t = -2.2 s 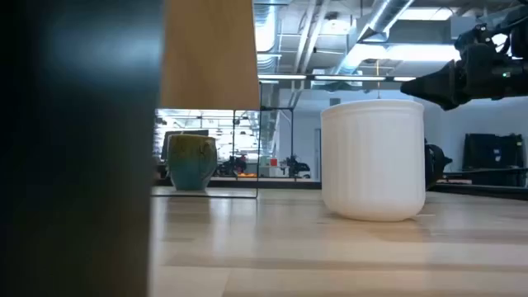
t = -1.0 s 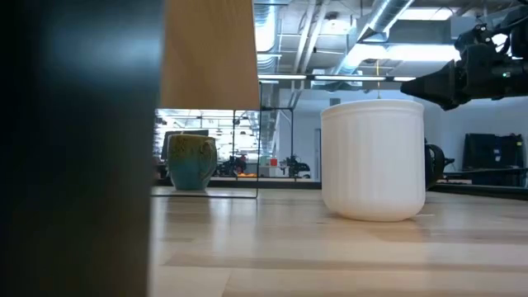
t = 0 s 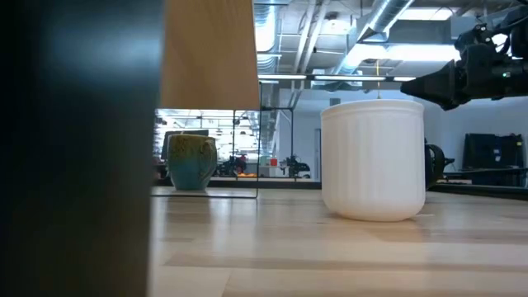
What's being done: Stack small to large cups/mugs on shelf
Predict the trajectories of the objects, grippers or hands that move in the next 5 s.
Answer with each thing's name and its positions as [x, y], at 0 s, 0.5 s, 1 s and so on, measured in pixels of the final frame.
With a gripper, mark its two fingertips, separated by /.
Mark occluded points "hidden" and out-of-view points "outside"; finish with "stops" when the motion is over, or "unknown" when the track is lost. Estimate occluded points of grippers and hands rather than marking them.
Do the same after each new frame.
robot's left gripper: [154, 79]/[152, 71] [154, 79]/[152, 72] [154, 79]/[152, 72] [154, 79]/[151, 72] [154, 79]/[152, 72] [154, 79]/[152, 72] [154, 80]/[153, 74] [154, 80]/[153, 74] [153, 75]/[152, 71] [150, 50]/[150, 45] [167, 54]/[169, 53]

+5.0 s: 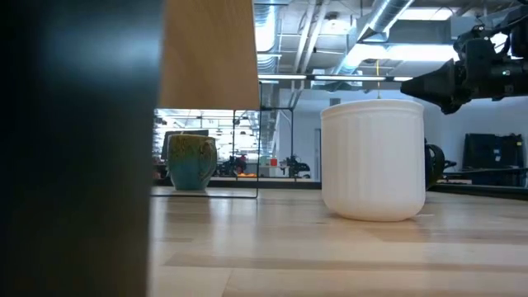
robot's left gripper: [167, 54]/[169, 53] [184, 89]/[186, 88] [194, 124]/[195, 123] [188, 137]/[189, 136] [188, 137]/[190, 135] [185, 137]/[187, 136] [183, 138]/[185, 136] [182, 138]/[185, 136] [179, 140]/[183, 139] stops

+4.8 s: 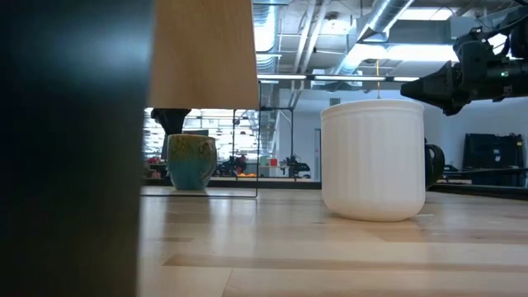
teal and olive glazed mug: [192, 162] [184, 162] [173, 161] [162, 158] [160, 149] [148, 157] stops
robot's left gripper: [179, 140]/[181, 139] [178, 140]/[178, 140] [169, 138]/[169, 138] [157, 137]/[157, 137] [161, 115]/[161, 115] [147, 137]/[147, 137] [130, 131]/[130, 131] [115, 135]/[115, 135] [125, 135]/[125, 135] [141, 127]/[141, 127] [144, 127]/[144, 127]

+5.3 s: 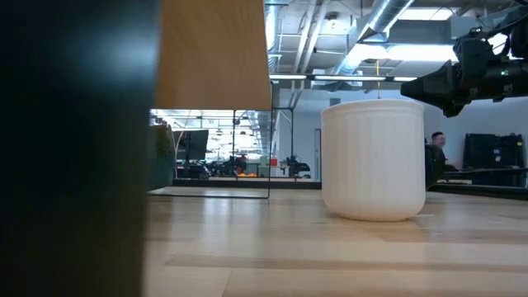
teal and olive glazed mug: [146, 158] [151, 158] [157, 159] [161, 159] [163, 160] [163, 160] [163, 160] [163, 160] [163, 160] [160, 160] [154, 160]
robot's left gripper: [145, 127]/[145, 127] [145, 127]/[145, 127] [146, 127]/[146, 127] [145, 128]/[150, 124] [152, 128]/[156, 125] [149, 130]/[153, 129] [161, 129]/[162, 126] [166, 128]/[164, 126] [172, 127]/[169, 126] [166, 148]/[164, 147] [163, 151]/[162, 150]

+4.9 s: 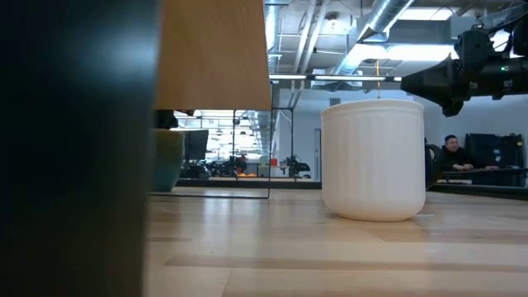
teal and olive glazed mug: [155, 160] [148, 159] [146, 159] [146, 159] [148, 159] [152, 158] [151, 154] [144, 130] [136, 106] hidden hidden
robot's left gripper: [164, 151]/[162, 150] [161, 151]/[160, 150] [160, 151]/[160, 150] [162, 151]/[161, 150] [163, 151]/[163, 150] [162, 151]/[162, 151] [159, 151]/[159, 151] [151, 142]/[151, 141] [143, 103]/[143, 103] [130, 67]/[130, 66] [119, 16]/[120, 15]

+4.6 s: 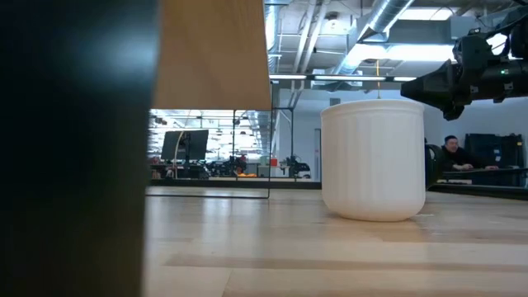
robot's left gripper: [129, 54]/[130, 53] [119, 13]/[119, 12] [136, 15]/[138, 13] outside outside [149, 11]/[153, 11] [150, 21]/[153, 21] [147, 20]/[151, 21] [139, 17]/[156, 20] [141, 18]/[158, 21] [142, 21]/[165, 24]

